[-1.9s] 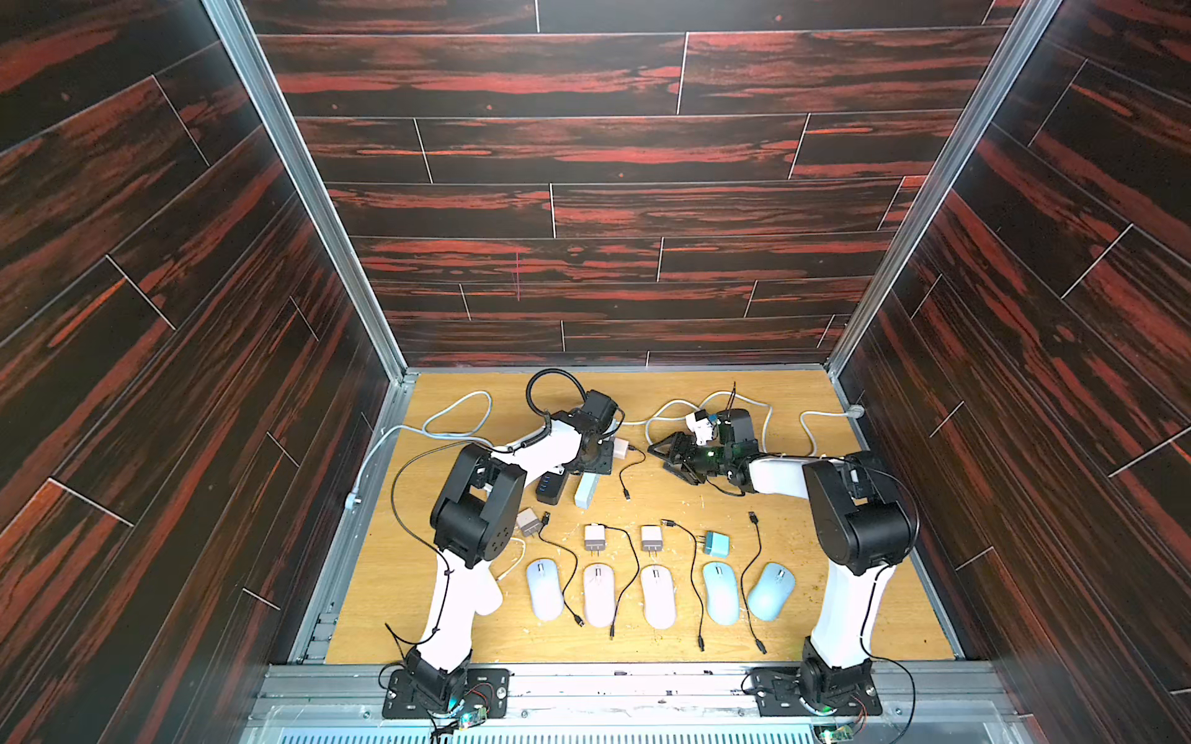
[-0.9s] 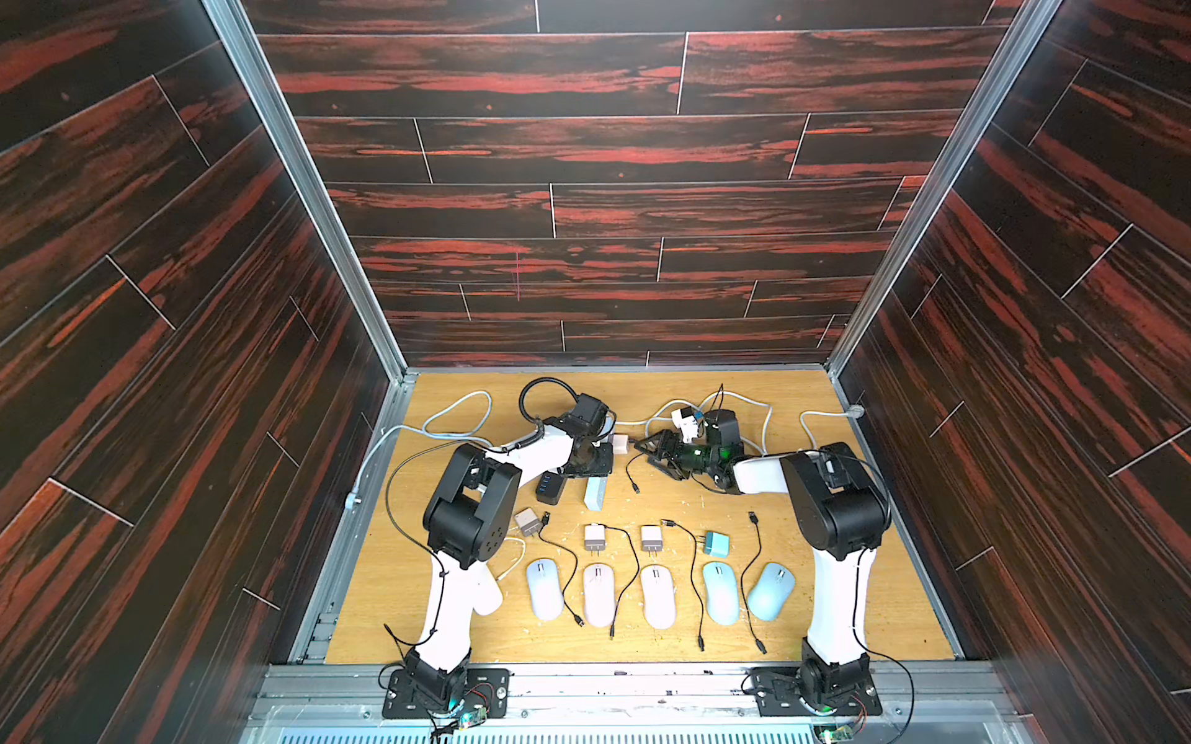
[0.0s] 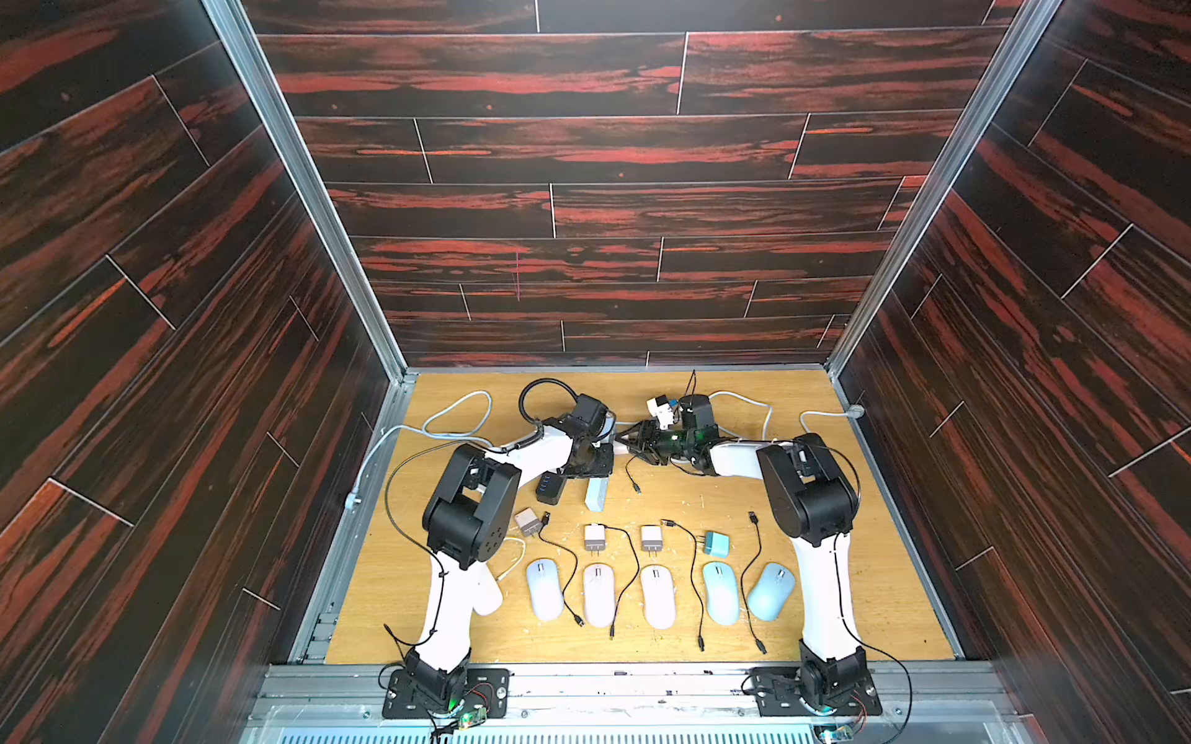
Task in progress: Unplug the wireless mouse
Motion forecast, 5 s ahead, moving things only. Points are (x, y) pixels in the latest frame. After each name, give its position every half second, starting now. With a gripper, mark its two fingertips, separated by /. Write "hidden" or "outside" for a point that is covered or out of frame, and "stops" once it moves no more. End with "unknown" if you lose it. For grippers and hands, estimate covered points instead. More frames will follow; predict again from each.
pink USB charger: (620, 445) (622, 443) (628, 448) (633, 449) (638, 450) (641, 452) (655, 448) (677, 434) (700, 437) (699, 445) (687, 455)
short black USB cable: (633, 465) (635, 463) (640, 468) (644, 471) (649, 472) (654, 474) (667, 470) (689, 460) (713, 464) (718, 471) (709, 478)
robot's left gripper: (600, 471)/(611, 471) (600, 471)/(611, 470) (602, 474)/(613, 473) (607, 476)/(618, 475) (611, 476)/(622, 476) (613, 477)/(624, 476) (576, 462)/(587, 460) (571, 459)/(600, 453) (575, 415)/(616, 417) (616, 433)/(646, 468) (652, 439)/(670, 480)
robot's right gripper: (616, 437)/(625, 446) (619, 440)/(623, 445) (626, 444)/(630, 449) (632, 447)/(637, 452) (638, 448)/(643, 453) (642, 449)/(648, 454) (657, 446)/(662, 450) (674, 432)/(681, 434) (699, 439)/(708, 441) (699, 441)/(708, 442) (685, 456)/(693, 457)

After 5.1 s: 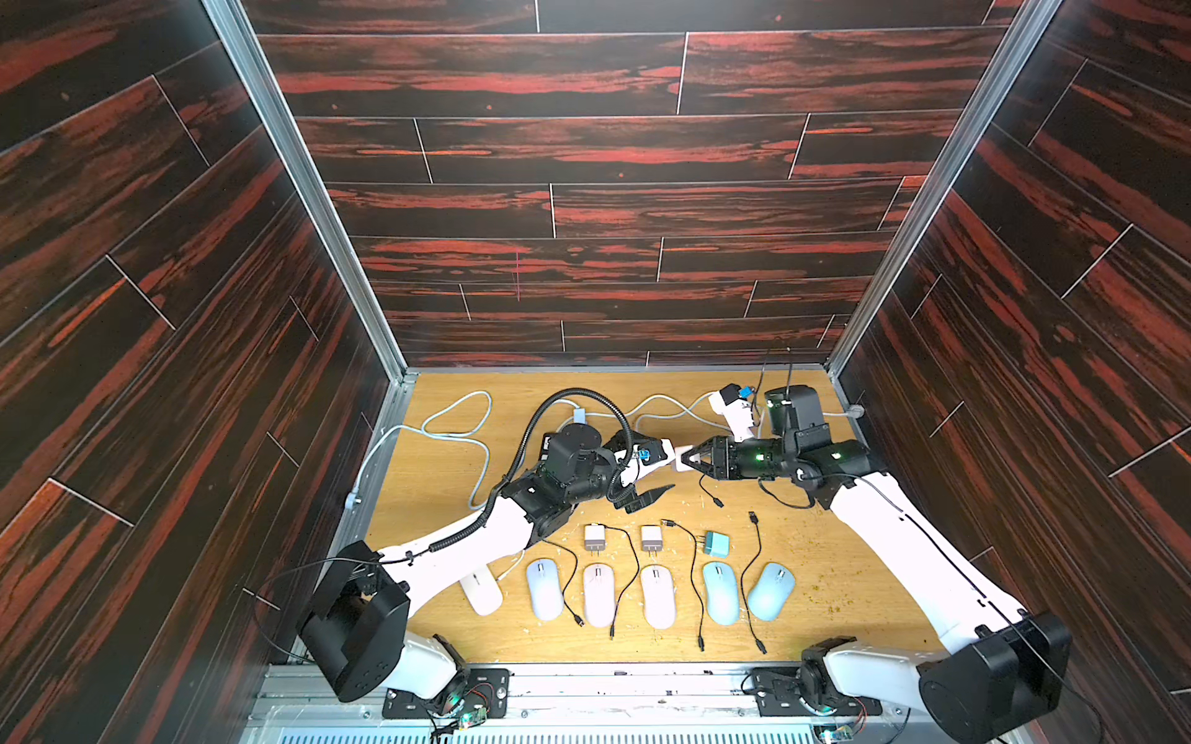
pink USB charger: (685, 458) (676, 465) (673, 466) (671, 467) (670, 467) (670, 468) (670, 472) (668, 477) (662, 473) (651, 457) (640, 440)
short black USB cable: (707, 480) (694, 489) (694, 486) (694, 485) (694, 485) (693, 488) (692, 491) (698, 494) (713, 503) (742, 520) (770, 536)
robot's left gripper: (658, 443)/(674, 485) (666, 454)/(676, 487) (668, 460)/(674, 482) (668, 461)/(674, 484) (668, 461)/(674, 484) (668, 462)/(674, 485) (669, 466)/(674, 489) (667, 467)/(672, 490) (650, 477)/(654, 500) (635, 464)/(645, 484) (634, 437)/(650, 452)
robot's right gripper: (682, 458)/(690, 459) (668, 471)/(675, 471) (665, 470)/(673, 470) (678, 461)/(696, 458) (685, 464)/(695, 464) (683, 464)/(690, 465) (678, 466)/(683, 466) (680, 468)/(683, 468) (709, 461)/(712, 461) (744, 462)/(749, 463) (775, 500)/(780, 503)

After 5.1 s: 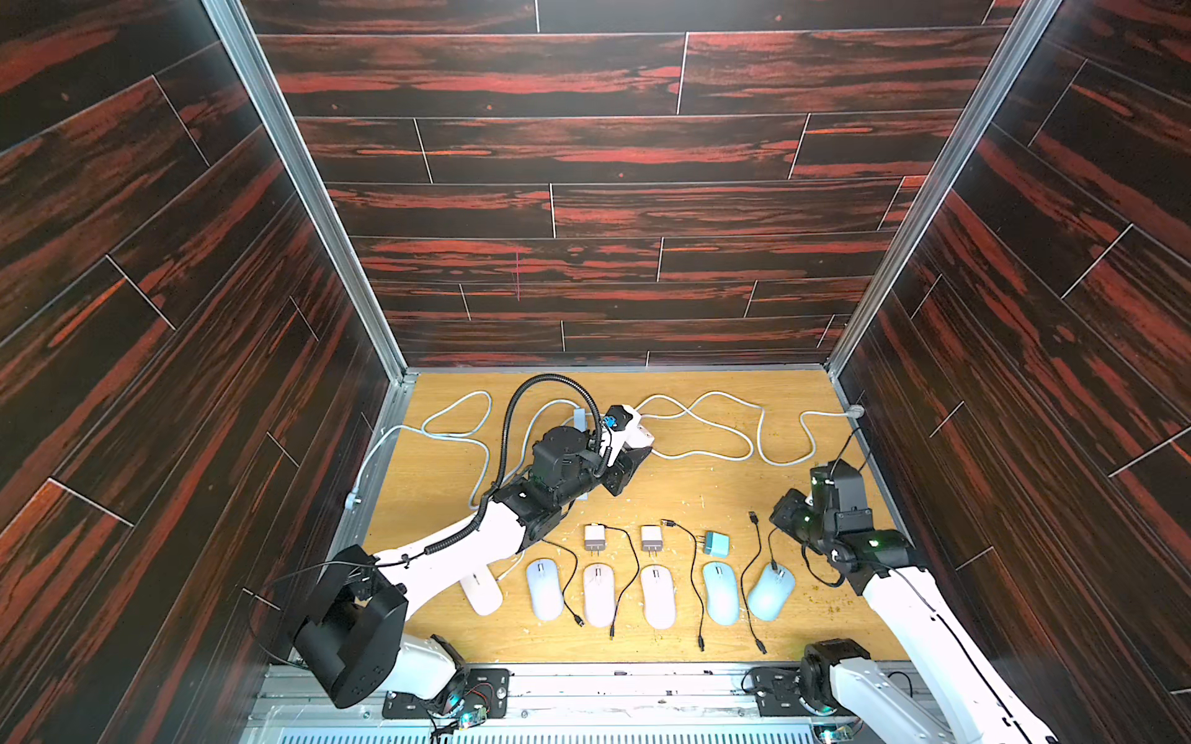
pink USB charger: (638, 437) (632, 437) (623, 440) (621, 445) (642, 453) (686, 470) (706, 488) (709, 493) (727, 500) (771, 514) (785, 523)
short black USB cable: (776, 539) (807, 554) (821, 574) (815, 584) stops
robot's left gripper: (635, 434)/(651, 449) (629, 429)/(647, 440) (621, 435)/(639, 444) (614, 443)/(631, 450) (630, 454)/(646, 464) (692, 475)/(707, 486) (704, 488)/(717, 502) (708, 492)/(720, 506) (708, 494)/(719, 509) (672, 469)/(707, 497) (597, 450)/(637, 453)
robot's right gripper: (777, 507)/(782, 510) (813, 536)/(818, 541) (842, 536)/(847, 541) (824, 559)/(834, 568) (812, 513)/(847, 545) (793, 460)/(814, 483) (729, 470)/(742, 484) (704, 483)/(716, 492) (704, 490)/(710, 495) (769, 493)/(775, 502) (791, 514)/(797, 524)

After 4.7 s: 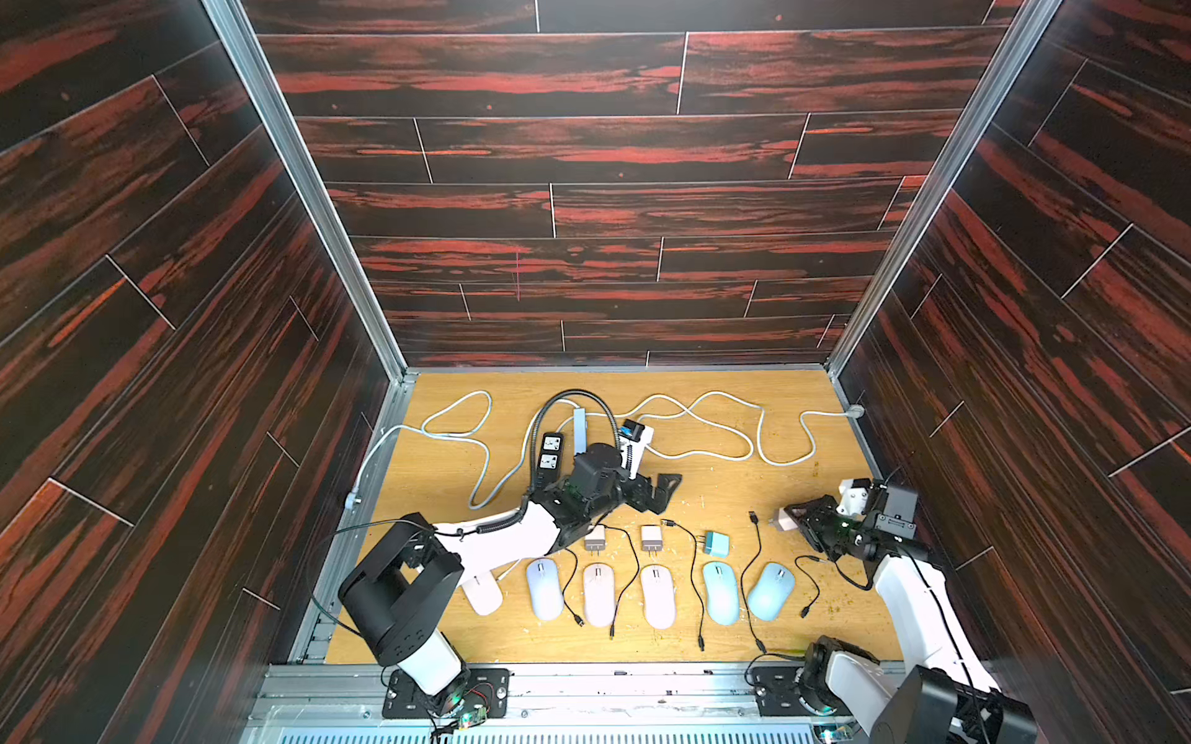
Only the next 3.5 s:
robot's left gripper: (640, 459)/(679, 477) (581, 452)/(622, 454) (570, 460)/(612, 460) (554, 462)/(597, 460) (496, 448)/(546, 444) (421, 472)/(469, 459) (412, 478)/(458, 464) (428, 480)/(472, 467)
robot's right gripper: (786, 508)/(792, 517) (788, 514)/(795, 524) (775, 520)/(787, 541) (793, 507)/(813, 535) (802, 450)/(841, 474) (807, 440)/(851, 462) (784, 465)/(827, 477) (777, 463)/(822, 471)

